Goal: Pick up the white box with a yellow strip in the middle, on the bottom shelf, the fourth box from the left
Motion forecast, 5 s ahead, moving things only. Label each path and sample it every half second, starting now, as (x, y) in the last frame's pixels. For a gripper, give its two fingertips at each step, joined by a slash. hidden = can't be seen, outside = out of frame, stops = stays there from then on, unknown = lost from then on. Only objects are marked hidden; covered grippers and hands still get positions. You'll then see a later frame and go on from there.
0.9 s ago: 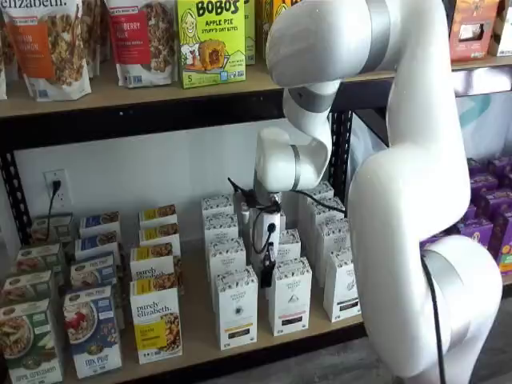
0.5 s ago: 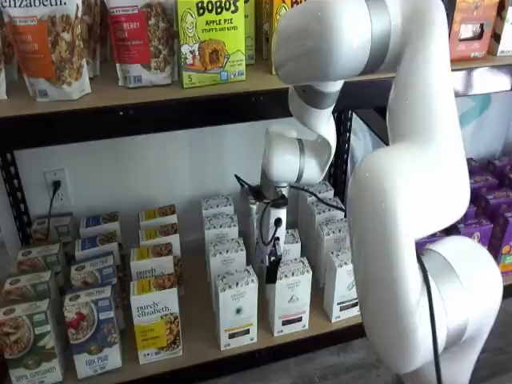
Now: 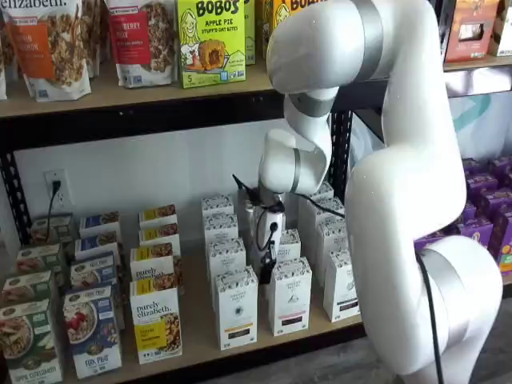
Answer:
gripper: (264, 280)/(255, 256) (260, 282)/(251, 258) (256, 280)/(248, 258) (255, 281)/(247, 259) (251, 284)/(243, 262) (248, 286)/(241, 263) (248, 288)/(241, 266) (248, 292)/(241, 271) (251, 295)/(243, 273) stops

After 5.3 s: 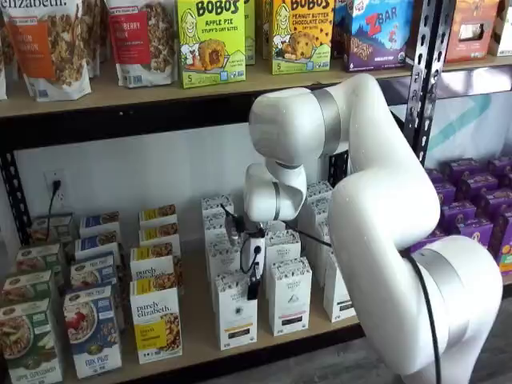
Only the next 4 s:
white box with yellow strip: (237, 308) (237, 308) (237, 308) (237, 308) (237, 309) (238, 312) (238, 314) (243, 321) (250, 326)
gripper: (251, 295)/(244, 273) (250, 296)/(243, 275) (248, 296)/(242, 278) (246, 296)/(241, 281) (244, 297)/(240, 284) (244, 297)/(240, 284) (246, 301)/(242, 288) (250, 308)/(245, 294) (258, 310)/(253, 296)

